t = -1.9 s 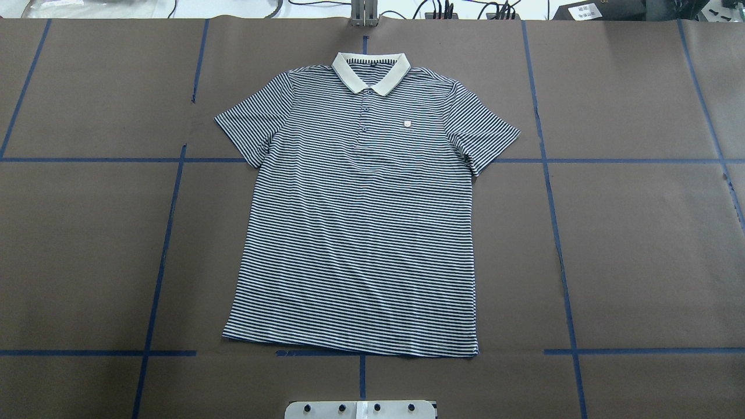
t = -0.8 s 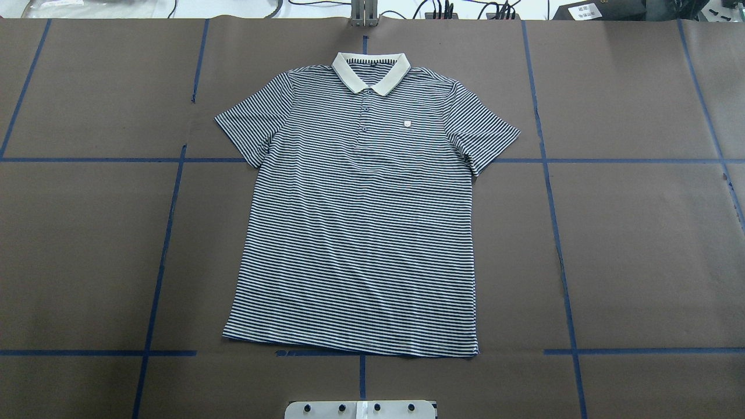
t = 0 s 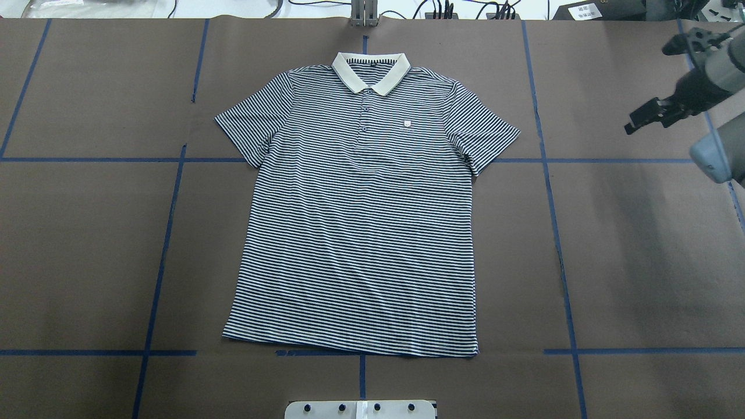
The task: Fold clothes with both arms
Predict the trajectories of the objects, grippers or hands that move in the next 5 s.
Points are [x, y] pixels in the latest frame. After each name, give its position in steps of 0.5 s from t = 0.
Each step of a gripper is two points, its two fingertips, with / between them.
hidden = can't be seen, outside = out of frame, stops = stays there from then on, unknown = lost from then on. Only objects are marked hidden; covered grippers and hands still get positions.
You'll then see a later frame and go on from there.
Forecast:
robot's left gripper: outside outside outside outside outside outside outside outside [2, 114]/[40, 116] [160, 94]/[196, 91] [195, 85]/[224, 82]
robot's right gripper: [625, 131]/[659, 125] [536, 112]/[571, 117] [505, 129]/[536, 135] [506, 137]/[518, 138] [511, 131]/[511, 131] [479, 119]/[479, 119] [406, 118]/[407, 118] [389, 116]/[408, 121] [395, 106]/[434, 117] [469, 107]/[507, 122] [487, 115]/[525, 130]

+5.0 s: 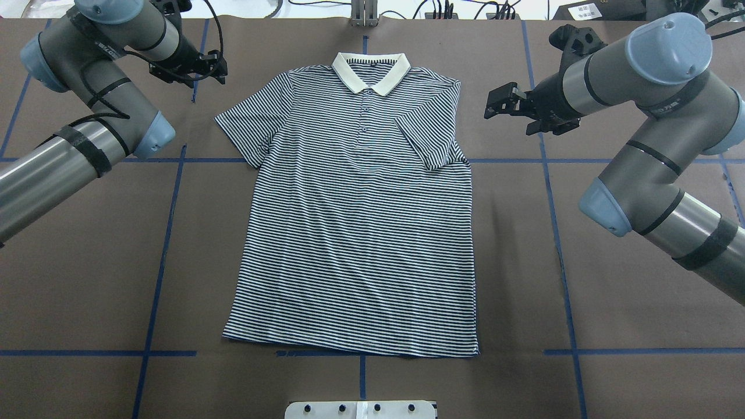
robot's left gripper: [194, 85]/[223, 82] [206, 99]/[233, 96] [206, 108]/[231, 105] [208, 112]/[230, 109] [207, 115]/[227, 113] [211, 119]/[228, 117] [226, 120]/[227, 120] [253, 109]/[254, 109] [293, 107]/[294, 107] [303, 100]/[304, 100] [300, 101]/[317, 99]

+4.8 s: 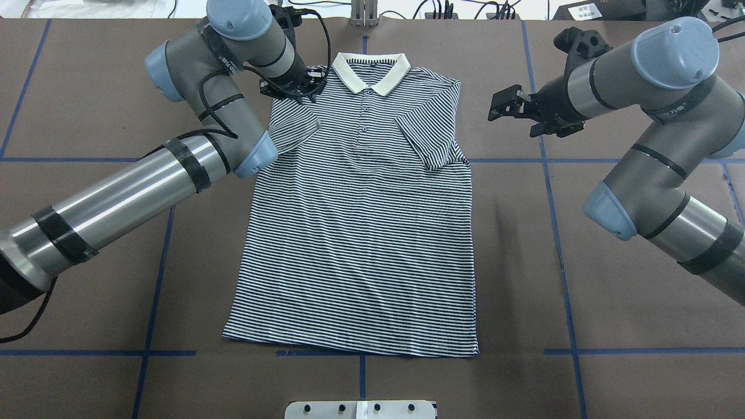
robot's left gripper: [305, 101]/[311, 100] [285, 107]/[317, 100] [288, 145]/[321, 137] [287, 164]/[321, 155] [287, 166]/[321, 156] [288, 165]/[322, 155] [287, 166]/[321, 156] [287, 166]/[321, 156] [287, 166]/[321, 157] [287, 166]/[321, 156] [271, 228]/[307, 216]
robot's right gripper: [490, 117]/[529, 132] [484, 117]/[522, 135] [468, 186]/[506, 213] [460, 293]/[496, 326] [457, 336]/[487, 366] [454, 322]/[482, 349] [453, 322]/[479, 347] [458, 327]/[482, 349] [461, 333]/[479, 349] [467, 343]/[468, 343] [470, 342]/[471, 343]

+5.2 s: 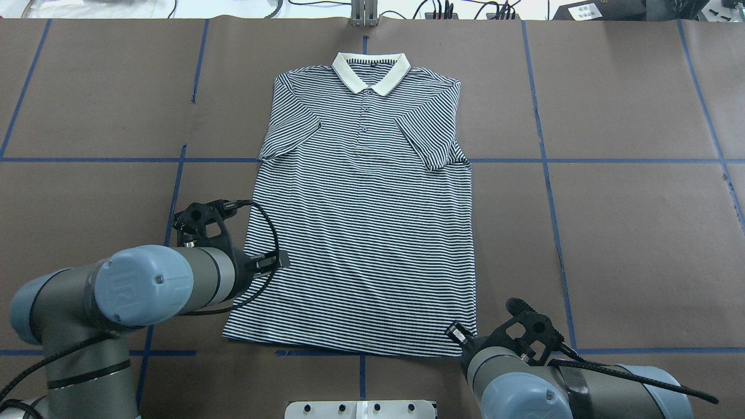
striped polo shirt: [360, 213] [360, 213] [360, 213] [360, 213] [360, 213] [360, 213] [361, 219] [365, 233] [364, 195] [362, 168] [361, 157]
robot's left gripper: [245, 272]/[282, 261] [216, 307]/[251, 297] [218, 324]/[250, 317] [216, 326]/[247, 319] [217, 326]/[245, 320] [230, 325]/[235, 323] [241, 341]/[242, 341] [248, 362]/[249, 362] [259, 241]/[260, 241] [252, 140]/[253, 139] [245, 120]/[245, 120]
robot's right gripper: [470, 341]/[471, 342] [471, 340]/[471, 341] [471, 340]/[472, 341] [471, 340]/[472, 341] [472, 340]/[473, 340] [472, 339]/[473, 340] [478, 340]/[479, 341] [492, 334]/[493, 335] [468, 226]/[469, 227] [459, 132]/[460, 133] [456, 99]/[457, 99]

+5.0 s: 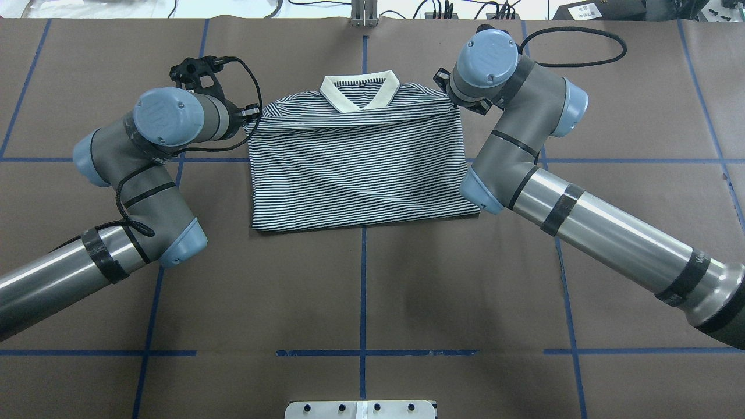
robot's left gripper: [245, 121]/[245, 120] [249, 118]/[250, 118] [254, 115]/[256, 114] [249, 111]/[271, 104] [243, 111]/[267, 103] [241, 113]/[265, 105] stops
robot's right gripper: [456, 100]/[456, 101] [454, 90]/[454, 90] [449, 89]/[454, 93] [440, 75]/[466, 98] [456, 121]/[483, 153] [463, 174]/[481, 196] [463, 178]/[481, 198] [463, 178]/[482, 200] [463, 184]/[482, 205] stops

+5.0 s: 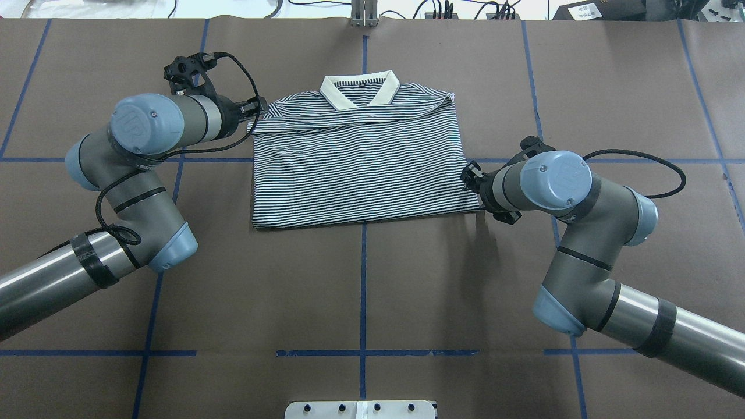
striped polo shirt: [361, 155] [361, 155] [361, 155] [361, 155] [392, 204] [425, 255] [451, 297] stops
robot's left gripper: [241, 117]/[264, 109] [242, 118]/[265, 109] [242, 118]/[265, 109] [242, 117]/[265, 109] [243, 116]/[266, 107] [265, 115]/[288, 104] [320, 164]/[344, 148] [323, 225]/[358, 201] [308, 244]/[343, 223] [295, 266]/[328, 252] [293, 278]/[323, 266]
robot's right gripper: [467, 188]/[482, 205] [467, 188]/[484, 208] [468, 192]/[485, 210] [472, 200]/[472, 201] [487, 214]/[488, 215] [530, 323]/[531, 324] outside [524, 332]/[560, 362] [507, 258]/[547, 294] [503, 200]/[541, 235] [509, 180]/[546, 215]

